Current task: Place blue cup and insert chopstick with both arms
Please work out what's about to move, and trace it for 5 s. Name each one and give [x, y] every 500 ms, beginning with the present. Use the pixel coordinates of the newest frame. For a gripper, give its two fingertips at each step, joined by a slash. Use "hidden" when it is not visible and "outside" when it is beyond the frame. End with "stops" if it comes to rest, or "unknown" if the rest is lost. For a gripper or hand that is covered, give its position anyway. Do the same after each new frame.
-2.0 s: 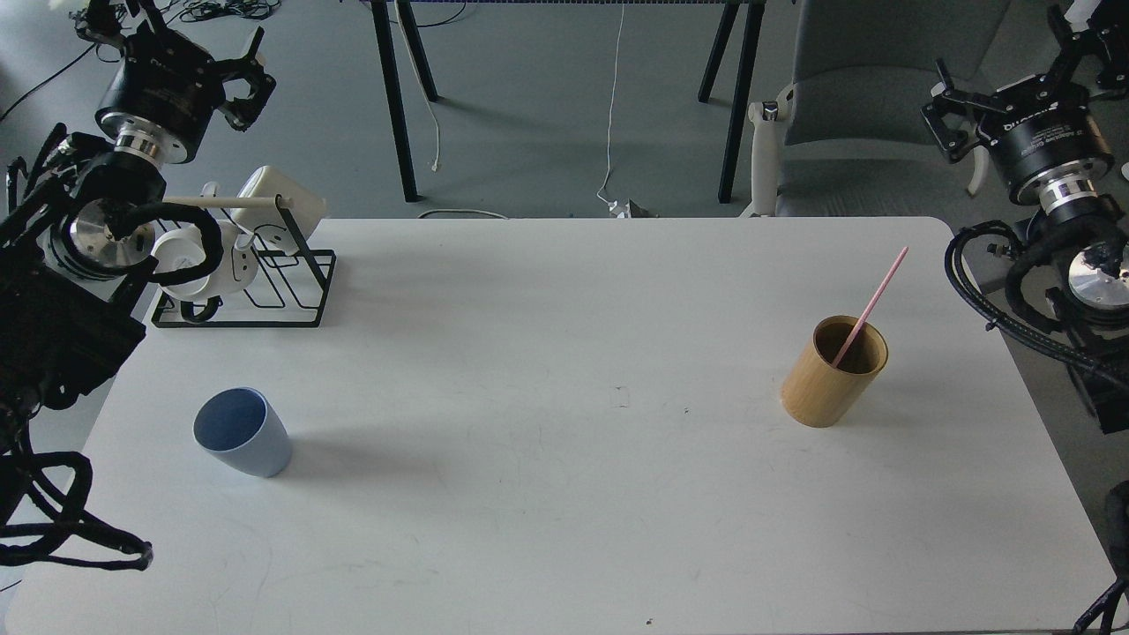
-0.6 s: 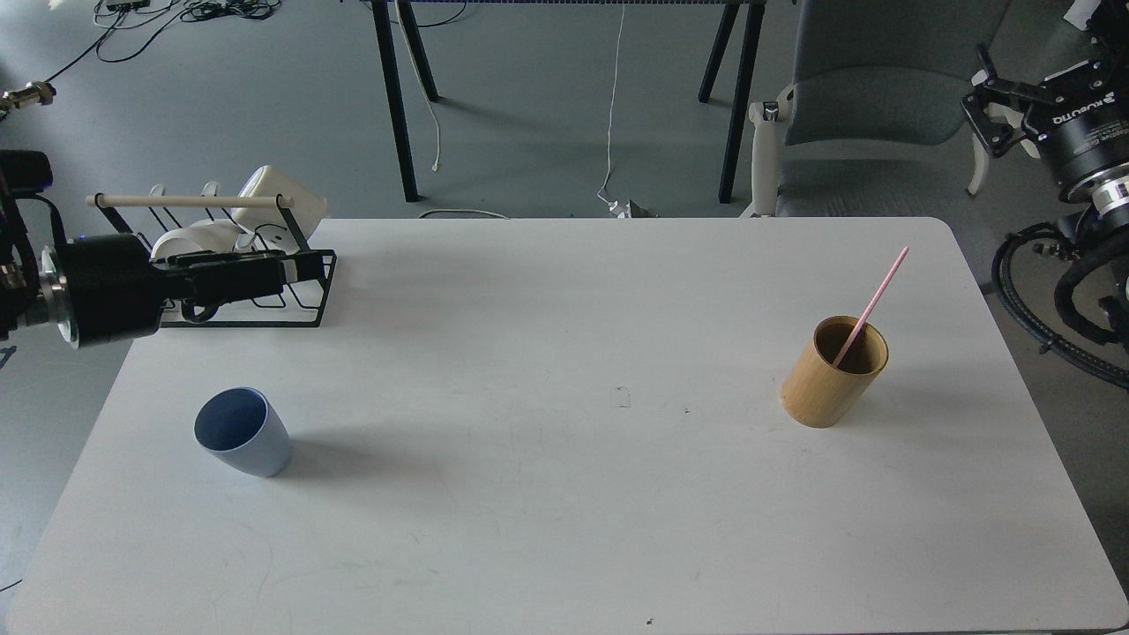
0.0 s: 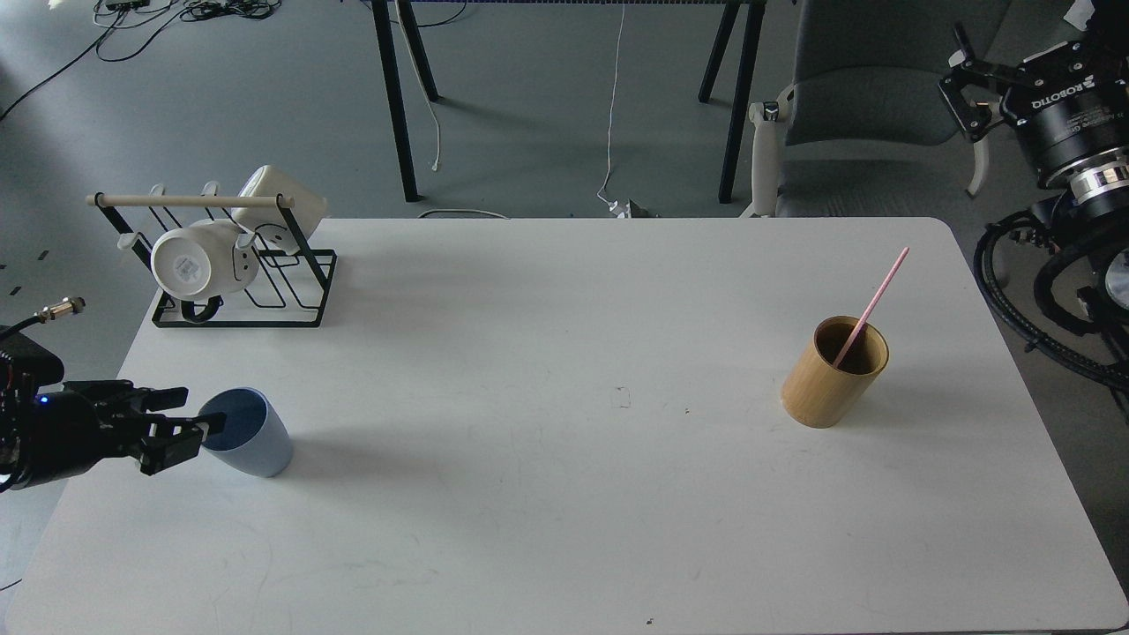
blue cup: [243, 432] [245, 432] [261, 416] [381, 408] [611, 395] [621, 442] [614, 459] [609, 467] stops
robot's left gripper: [206, 412]/[169, 388] [203, 412]/[189, 403] [216, 412]/[216, 412] [340, 370]/[340, 370] [580, 340]/[580, 339] [624, 401]/[624, 400] [611, 419]/[609, 414] [607, 428]/[603, 414] [662, 334]/[620, 276] outside outside
robot's right gripper: outside/[970, 18] outside/[969, 13] outside/[979, 9] outside outside outside outside outside outside outside/[1068, 22] [1011, 155]/[1059, 186]

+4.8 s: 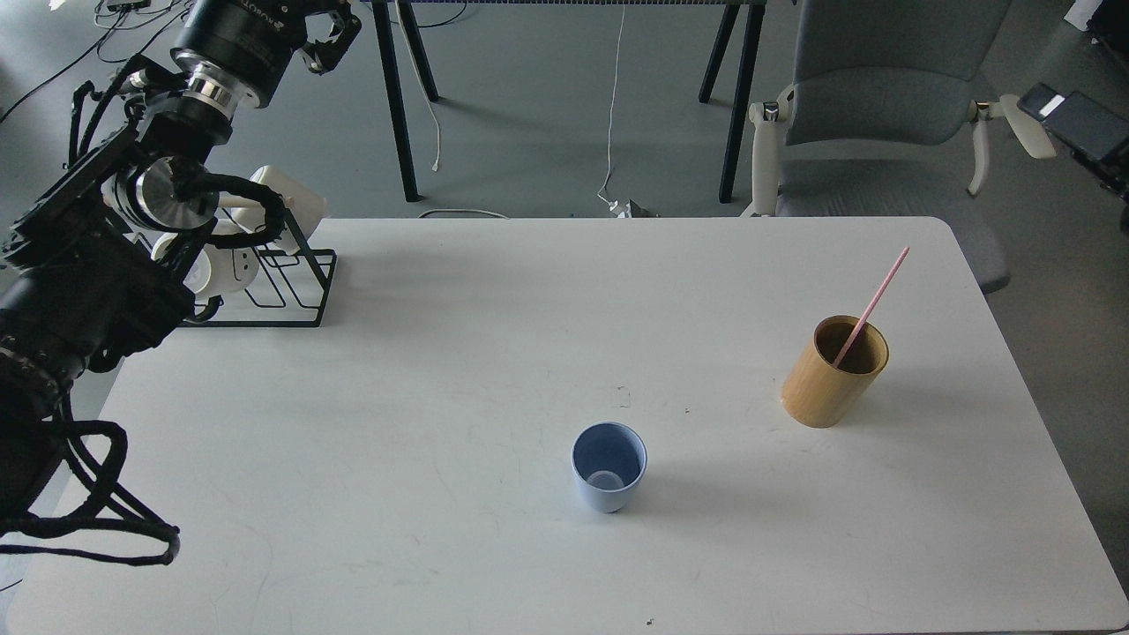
pink chopstick: [861, 323] [861, 323] [858, 322] [857, 320] [904, 275] [876, 164] [730, 237] [643, 330] [615, 364] [611, 383] [618, 399]
robot's left gripper: outside outside/[364, 5] outside/[354, 24] outside/[350, 25] outside/[349, 24] outside/[348, 18] outside/[337, 19] outside/[342, 28] outside/[341, 29] stops
robot's right gripper: [1049, 64]/[1080, 113] [940, 265]/[982, 279] [853, 272]/[885, 276] [860, 281]/[863, 281] [912, 259]/[913, 259] [958, 69]/[958, 69] [689, 184]/[689, 184] [647, 279]/[647, 279] [600, 310]/[600, 310] [601, 324]/[618, 320] [636, 214]/[683, 218]

